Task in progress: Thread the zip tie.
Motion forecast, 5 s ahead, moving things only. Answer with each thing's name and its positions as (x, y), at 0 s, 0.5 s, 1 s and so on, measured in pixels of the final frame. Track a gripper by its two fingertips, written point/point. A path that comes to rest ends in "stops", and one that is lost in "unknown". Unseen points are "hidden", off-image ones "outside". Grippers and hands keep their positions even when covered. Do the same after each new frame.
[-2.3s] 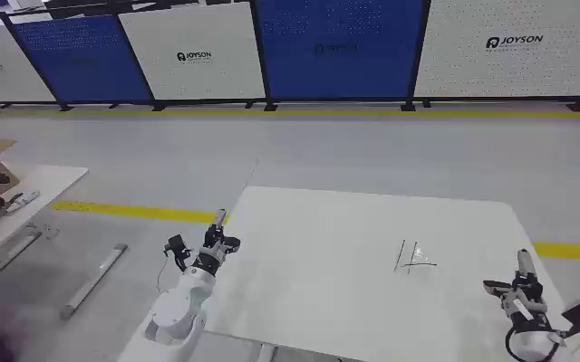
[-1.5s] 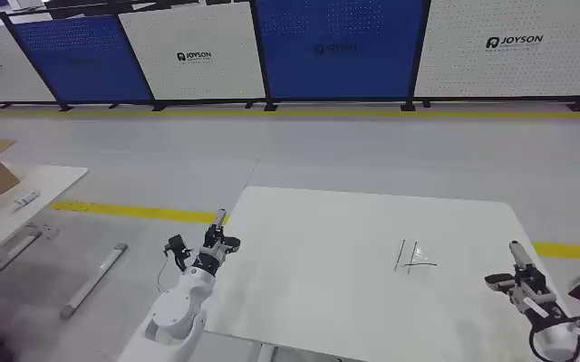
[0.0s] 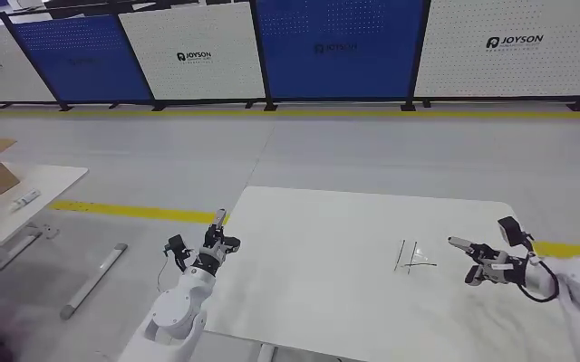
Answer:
robot's right gripper: (449, 238)/(466, 275) (448, 243)/(463, 278) (436, 250)/(455, 278) (434, 251)/(453, 279) (431, 246)/(447, 276) (427, 245)/(445, 275) (420, 242)/(441, 273) (425, 245)/(442, 276) (426, 255)/(436, 273) (427, 257)/(435, 271) (428, 259)/(435, 270)

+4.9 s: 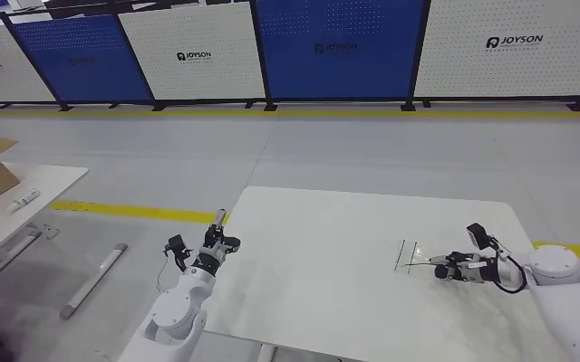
black zip tie: (420, 264) (420, 264) (422, 263) (426, 261) (430, 259) (403, 255) (387, 252) stops
robot's right gripper: (428, 259)/(434, 271) (428, 259)/(433, 269) (432, 263)/(432, 264) (439, 260)/(439, 260) (442, 259)/(442, 260) (412, 248)/(412, 248) (400, 252)/(400, 252) stops

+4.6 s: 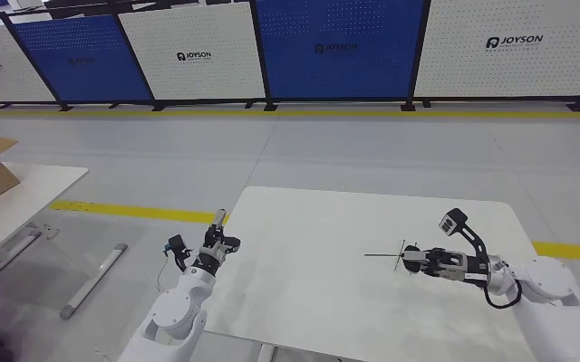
black zip tie: (384, 255) (384, 255) (374, 261) (374, 261) (373, 257) (361, 257) (354, 258) (337, 258) stops
robot's left gripper: (233, 236)/(221, 206) (233, 236)/(221, 206) (233, 236)/(221, 206) (258, 244)/(255, 215) (288, 258)/(293, 228) (311, 271)/(318, 247) (325, 272)/(334, 248) (341, 262)/(341, 231) (339, 261)/(339, 230) (338, 260)/(340, 232) (341, 256)/(343, 240)
robot's right gripper: (400, 255)/(400, 256) (400, 255)/(400, 256) (390, 260)/(390, 261) (390, 260)/(390, 261) (390, 260)/(390, 261) (375, 256)/(375, 257) (370, 258)/(370, 258) (352, 257)/(352, 258) stops

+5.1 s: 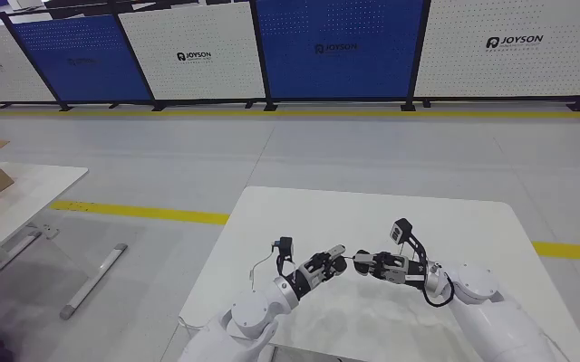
black zip tie: (337, 257) (337, 257) (337, 256) (338, 256) (337, 256) (336, 255) (336, 254) (334, 254) (332, 254) (333, 241) (330, 238)
robot's left gripper: (342, 255)/(344, 242) (342, 254)/(343, 248) (342, 253)/(343, 252) (344, 254)/(344, 254) (343, 252)/(343, 252) (340, 251)/(340, 251) (342, 260)/(343, 260) (339, 252)/(339, 252) (337, 253)/(337, 253) (337, 238)/(337, 237) (333, 235)/(333, 235)
robot's right gripper: (352, 257)/(352, 258) (352, 257)/(352, 258) (352, 257)/(352, 258) (351, 257)/(351, 258) (359, 249)/(354, 267) (375, 243)/(364, 270) (375, 243)/(364, 270) (374, 244)/(365, 271) (400, 248)/(393, 272) stops

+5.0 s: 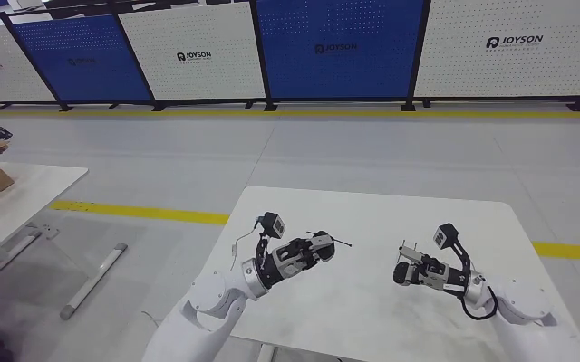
black zip tie: (330, 238) (326, 224) (327, 226) (327, 229) stops
robot's left gripper: (333, 235)/(333, 235) (329, 221)/(329, 220) (324, 216)/(323, 216) (327, 216)/(326, 216) (331, 228)/(330, 227) stops

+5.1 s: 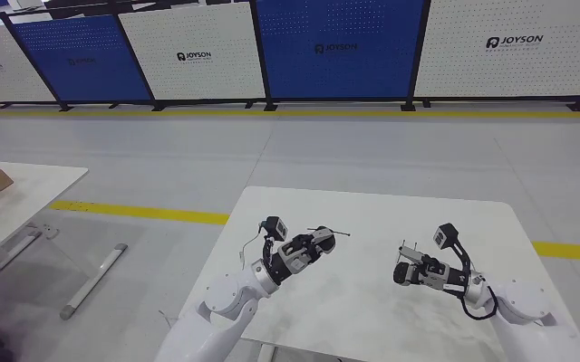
robot's right gripper: (400, 248)/(393, 272) (400, 248)/(393, 272) (401, 248)/(393, 271) (435, 230)/(447, 249) (432, 229)/(448, 246) (397, 226)/(435, 242) (392, 228)/(429, 242) (399, 238)/(440, 248) (393, 243)/(434, 250) stops

